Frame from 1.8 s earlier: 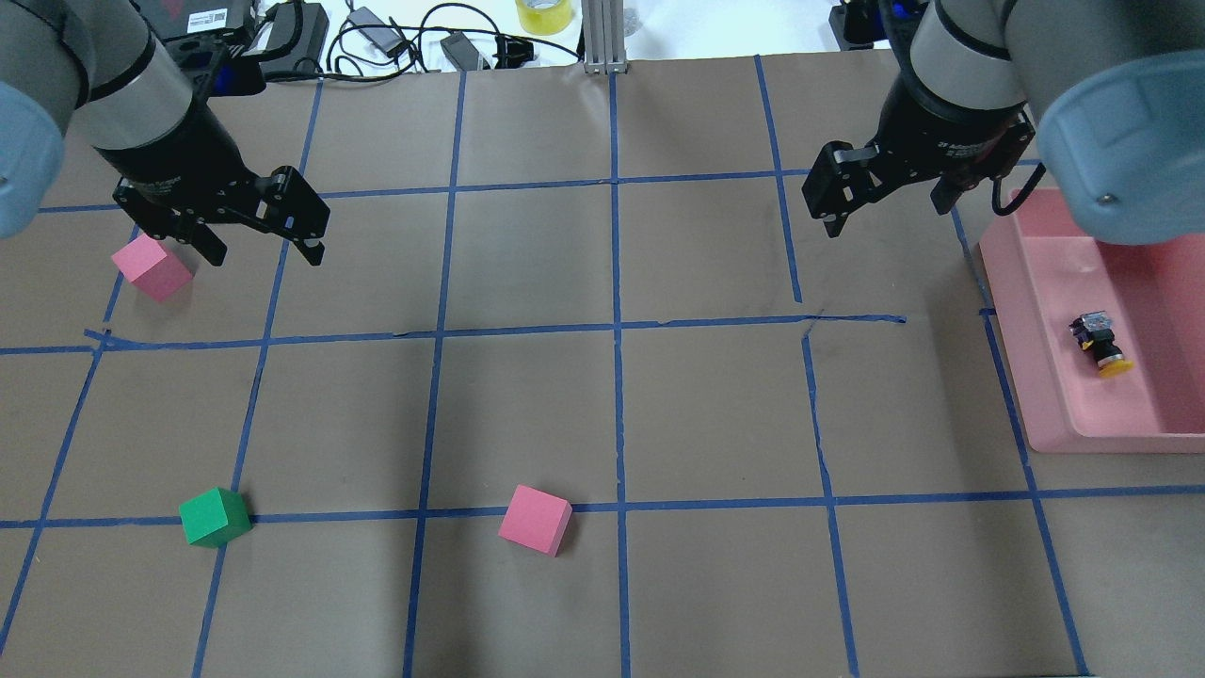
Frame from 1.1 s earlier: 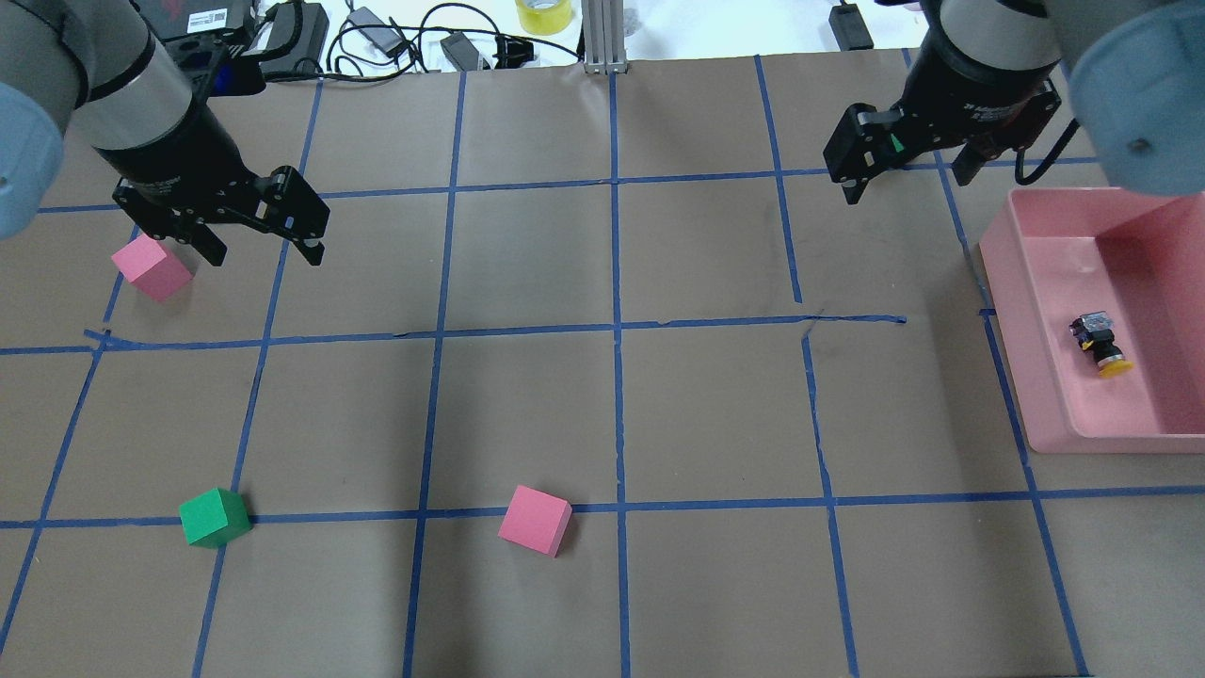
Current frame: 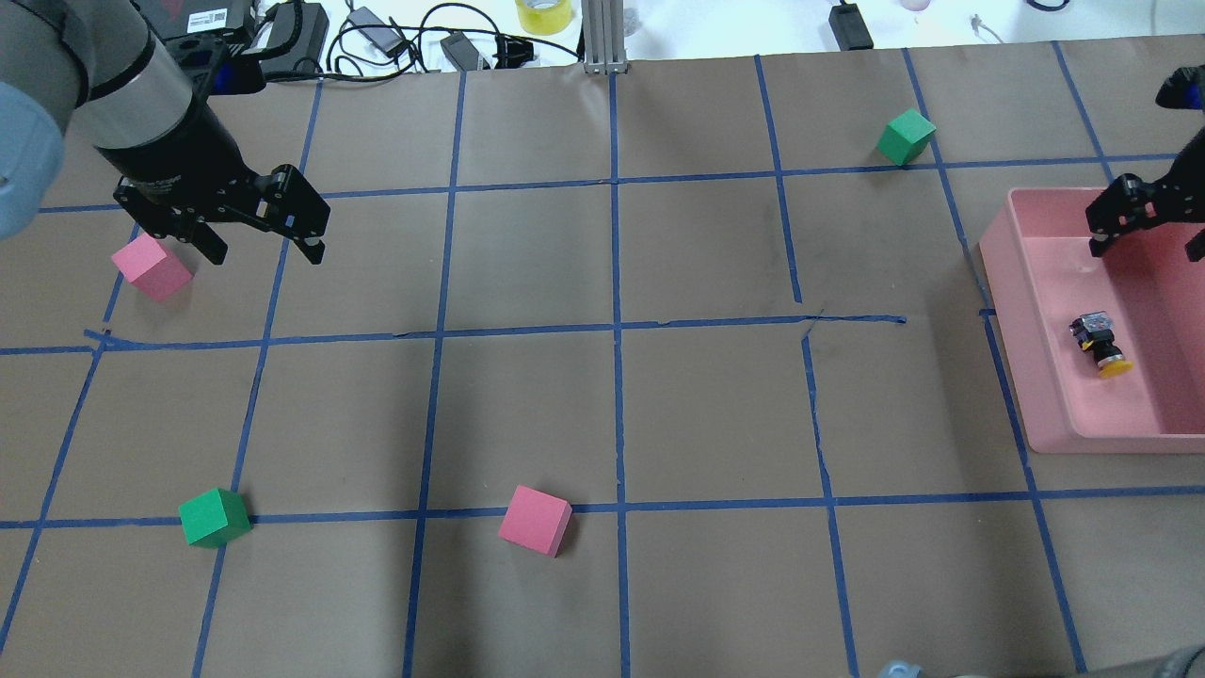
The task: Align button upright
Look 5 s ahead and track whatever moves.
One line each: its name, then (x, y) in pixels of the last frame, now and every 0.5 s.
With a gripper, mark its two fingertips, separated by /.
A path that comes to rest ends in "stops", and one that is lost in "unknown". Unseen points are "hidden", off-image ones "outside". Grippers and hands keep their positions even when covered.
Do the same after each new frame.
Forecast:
yellow-capped black push button: (1101, 345) (1101, 345) (1101, 345) (1101, 345) (1101, 345) (1101, 345) (1106, 342) (1123, 305) (1051, 274) (867, 276) (683, 278)
robot's right gripper: (1099, 247)/(1189, 251) (1094, 294)/(1174, 301) (1085, 310)/(1160, 317) (1076, 319)/(1149, 326) (1073, 323)/(1147, 331) (1073, 326)/(1142, 332) (1082, 329)/(1129, 333) (1109, 301)/(1142, 302) (1093, 209)/(1128, 206) (879, 187)/(913, 183) (642, 243)/(673, 242)

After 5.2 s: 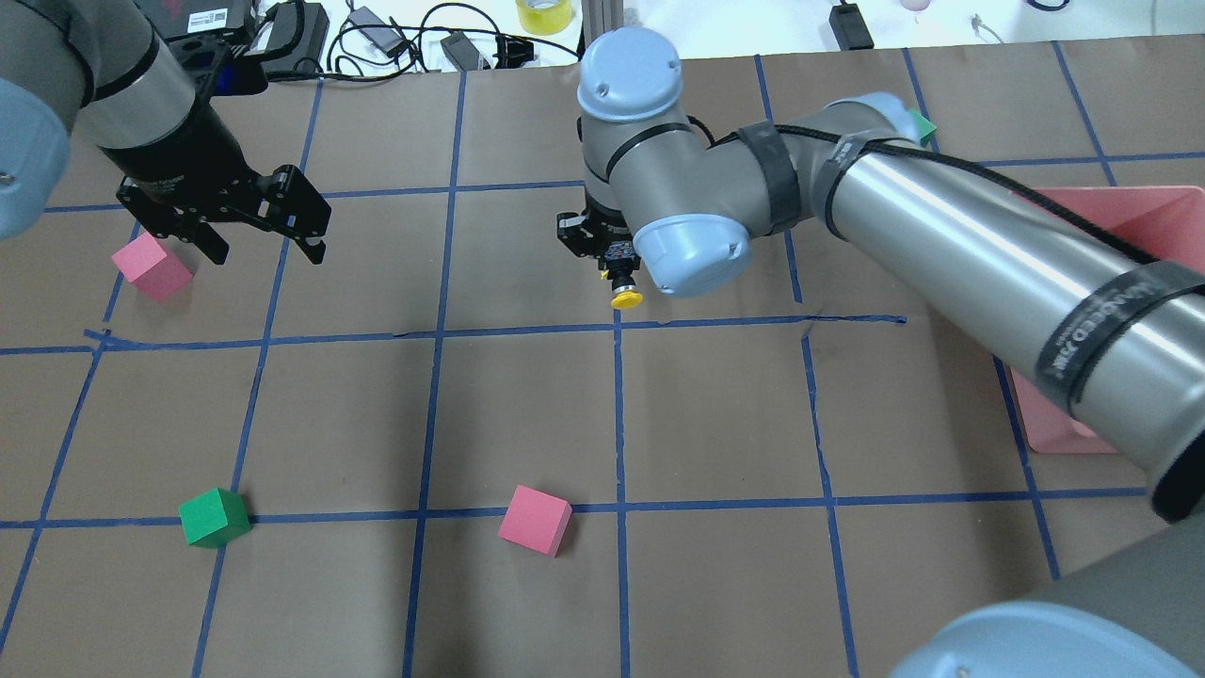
yellow-capped black push button: (621, 279) (596, 314) (601, 332) stops
robot's left gripper: (227, 257)/(317, 256) (227, 257)/(317, 256) (226, 258)/(316, 257) (226, 259)/(316, 258) (227, 260)/(317, 259) (227, 260)/(317, 259) (233, 260)/(322, 259) (231, 261)/(320, 260) (256, 266)/(339, 266) (320, 261)/(397, 263) (418, 270)/(491, 270)
robot's right gripper: (606, 263)/(636, 262) (581, 297)/(609, 298) (586, 318)/(614, 318) (589, 325)/(616, 325) (574, 310)/(622, 310) (580, 264)/(651, 263) (763, 180)/(854, 174) (867, 157)/(973, 149) (865, 165)/(971, 156) (861, 178)/(965, 166) (860, 181)/(964, 170)

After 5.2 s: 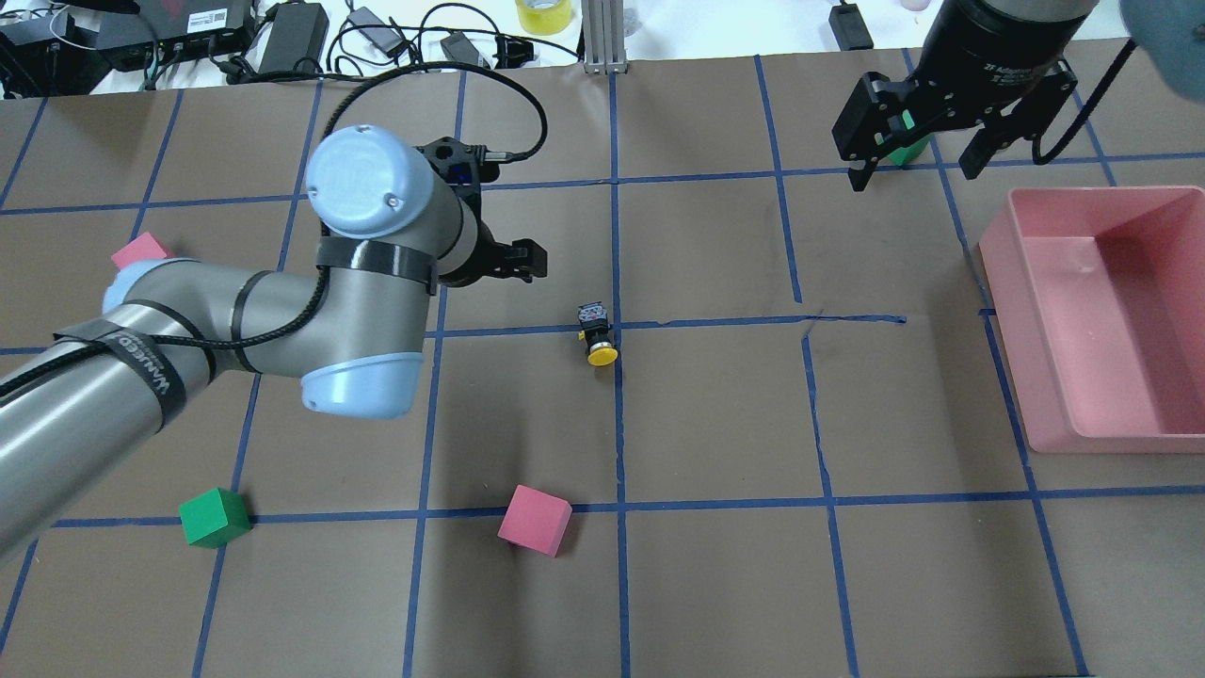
yellow-capped black push button: (599, 333) (599, 333) hidden hidden hidden (610, 305) (617, 316) (625, 327) (627, 338) (622, 349) (618, 359)
robot's left gripper: (452, 273)/(525, 272) (522, 302)/(593, 299) (557, 335)/(623, 323) (567, 348)/(625, 335) (589, 334)/(613, 328) (600, 310)/(623, 300) (593, 314)/(605, 292) (620, 344)/(627, 321) (624, 350)/(629, 326) (620, 366)/(626, 343) (617, 378)/(623, 352)

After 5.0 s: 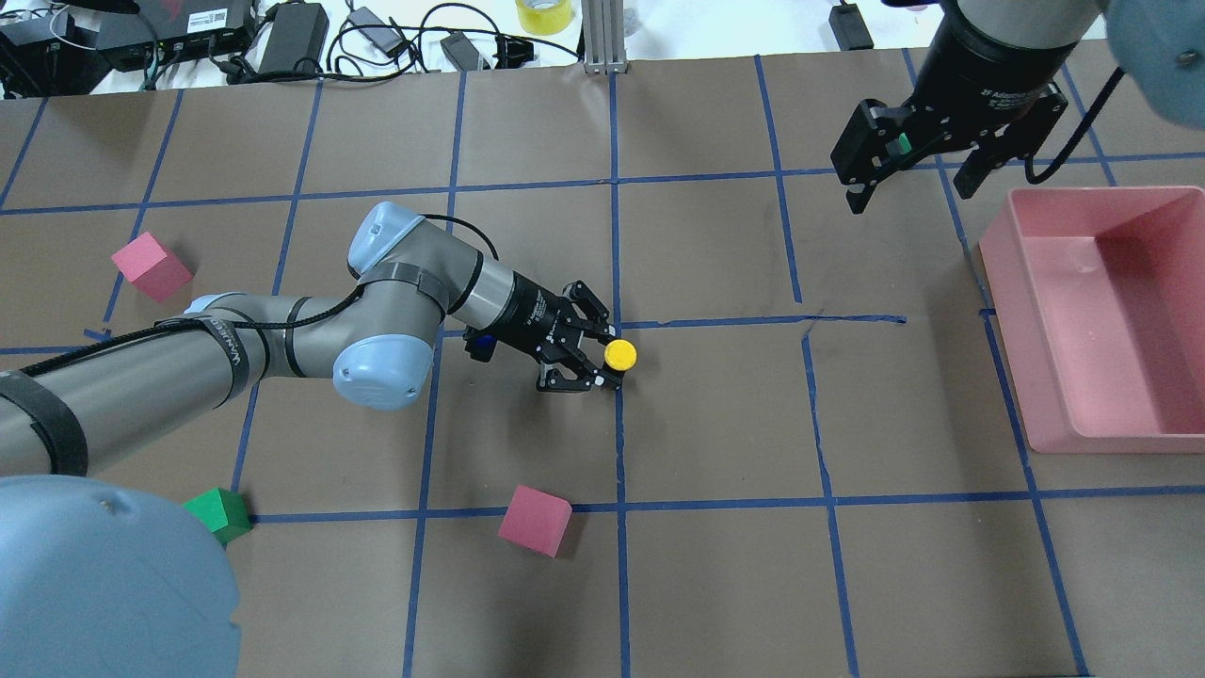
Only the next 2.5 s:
robot's left gripper: (617, 379)/(623, 351) (595, 375)/(609, 311) (519, 318)/(545, 254) (409, 287)/(465, 239) (365, 236)/(440, 206) (311, 233)/(399, 220)

